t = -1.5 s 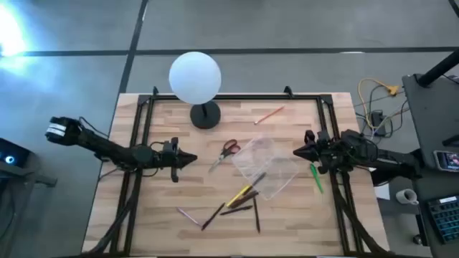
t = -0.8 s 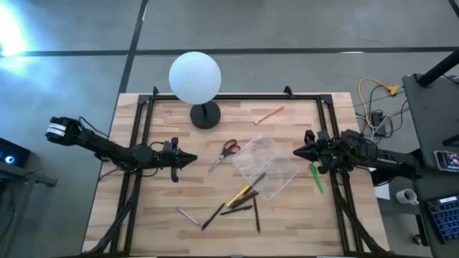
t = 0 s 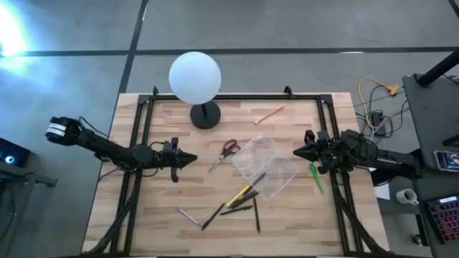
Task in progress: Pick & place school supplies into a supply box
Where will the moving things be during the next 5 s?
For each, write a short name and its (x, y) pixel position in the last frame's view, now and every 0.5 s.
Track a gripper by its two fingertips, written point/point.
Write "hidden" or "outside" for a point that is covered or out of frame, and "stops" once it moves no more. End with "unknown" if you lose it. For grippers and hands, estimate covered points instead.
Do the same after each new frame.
green pen: (316, 178) (316, 178) (316, 178) (316, 178) (316, 178) (316, 178) (316, 178) (316, 178) (321, 180) (307, 178) (305, 171)
robot's right gripper: (294, 153)/(293, 153) (294, 150)/(294, 150) (295, 135)/(294, 135) (292, 145)/(292, 145) (300, 155)/(306, 154) (309, 158)/(314, 156) (314, 172)/(319, 168) (312, 173)/(317, 170) (318, 179)/(321, 175) (299, 178)/(302, 174) (299, 168)/(303, 164)

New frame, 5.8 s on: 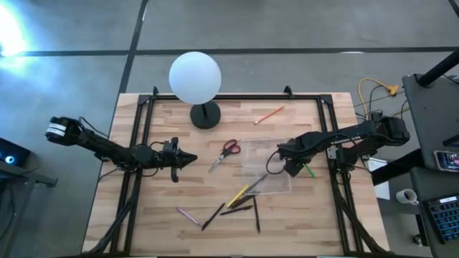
green pen: (305, 166) (298, 160) hidden hidden hidden hidden hidden hidden hidden hidden hidden
robot's left gripper: (198, 158)/(198, 158) (198, 158)/(198, 158) (198, 158)/(198, 158) (198, 158)/(198, 158) (198, 158)/(198, 158) (198, 158)/(198, 158) (198, 156)/(198, 156) (208, 139)/(208, 139) (235, 147)/(235, 147) (251, 152)/(251, 152) (252, 152)/(252, 152)
robot's right gripper: (298, 163)/(302, 159) (291, 153)/(292, 152) (269, 142)/(270, 140) (261, 150)/(261, 149) (259, 159)/(259, 151) (258, 156)/(259, 148) (256, 160)/(257, 152) (257, 159)/(257, 152) (257, 159)/(257, 152) (253, 160)/(253, 153) (253, 156)/(253, 148)

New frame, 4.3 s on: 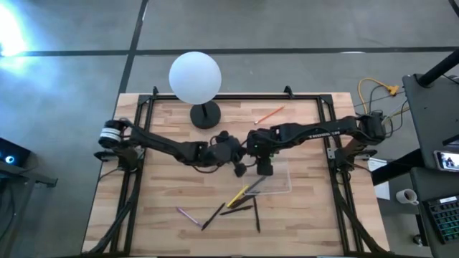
robot's left gripper: (250, 150)/(250, 150) (253, 151)/(253, 151) (253, 149)/(253, 149) (254, 150)/(254, 151) (251, 149)/(251, 149) (256, 152)/(257, 153) (240, 152)/(241, 152) (223, 154)/(228, 158) (220, 153)/(227, 157) (221, 148)/(228, 152) (221, 139)/(227, 142)
robot's right gripper: (255, 161)/(255, 154) (252, 159)/(252, 152) (259, 159)/(259, 152) (257, 158)/(257, 151) (256, 158)/(256, 151) (261, 157)/(261, 150) (271, 144)/(273, 137) (276, 145)/(279, 138) stops

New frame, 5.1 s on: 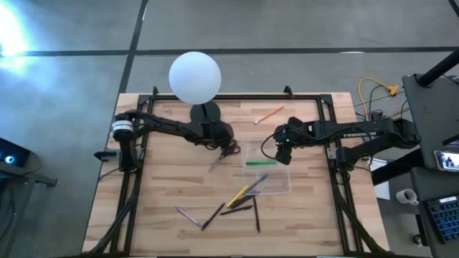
red-handled scissors: (225, 154) (224, 155) (223, 156) (228, 154) (237, 149) (255, 151) (259, 152) (263, 152) (264, 151) stops
robot's left gripper: (221, 140)/(227, 143) (220, 142)/(225, 144) (220, 145)/(220, 145) (221, 147)/(221, 148) (239, 137)/(239, 137) (261, 138)/(261, 138) (275, 139)/(275, 140) (277, 138)/(278, 140) (267, 138)/(268, 139) (261, 146)/(261, 148) (263, 136)/(264, 137)
robot's right gripper: (276, 145)/(279, 138) (276, 145)/(279, 138) (282, 146)/(284, 140) (282, 145)/(285, 139) (282, 134)/(286, 128) (294, 113)/(300, 110) (296, 115)/(302, 111) stops

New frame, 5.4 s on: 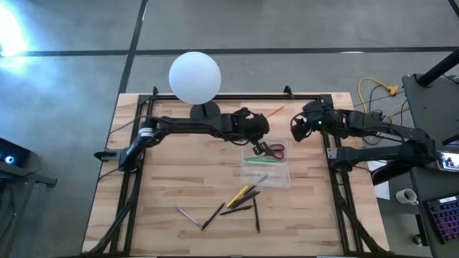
robot's left gripper: (260, 130)/(260, 132) (244, 132)/(245, 133) (234, 136)/(234, 137) (235, 135)/(236, 136) (233, 130)/(234, 131) (233, 130)/(234, 130) (236, 127)/(237, 127) stops
robot's right gripper: (294, 120)/(300, 115) (294, 132)/(296, 127) (296, 145)/(294, 140) (291, 148)/(289, 144) (288, 151)/(287, 146) stops

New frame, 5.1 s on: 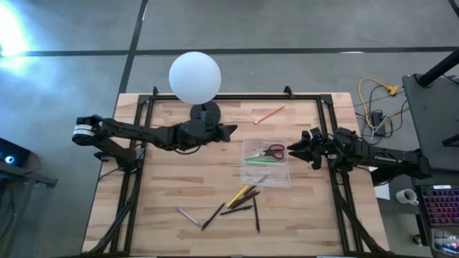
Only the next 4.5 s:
light purple pen: (189, 216) (189, 216) (189, 216) (189, 216) (189, 216) (189, 216) hidden hidden (212, 170) (240, 145)
robot's left gripper: (236, 126)/(237, 126) (237, 130)/(238, 130) (239, 143)/(239, 144) (239, 144)/(239, 145) (214, 175)/(216, 179) (191, 208)/(190, 215) (191, 211)/(189, 217) (191, 209)/(190, 210) (208, 181)/(208, 182) (239, 144)/(239, 145)
robot's right gripper: (289, 153)/(287, 149) (289, 153)/(287, 149) (288, 150)/(287, 146) (291, 133)/(290, 132) (285, 136)/(285, 135) (280, 146)/(280, 144) (280, 143)/(281, 141) (288, 133)/(290, 128) (291, 142)/(294, 138) (296, 133)/(300, 130)

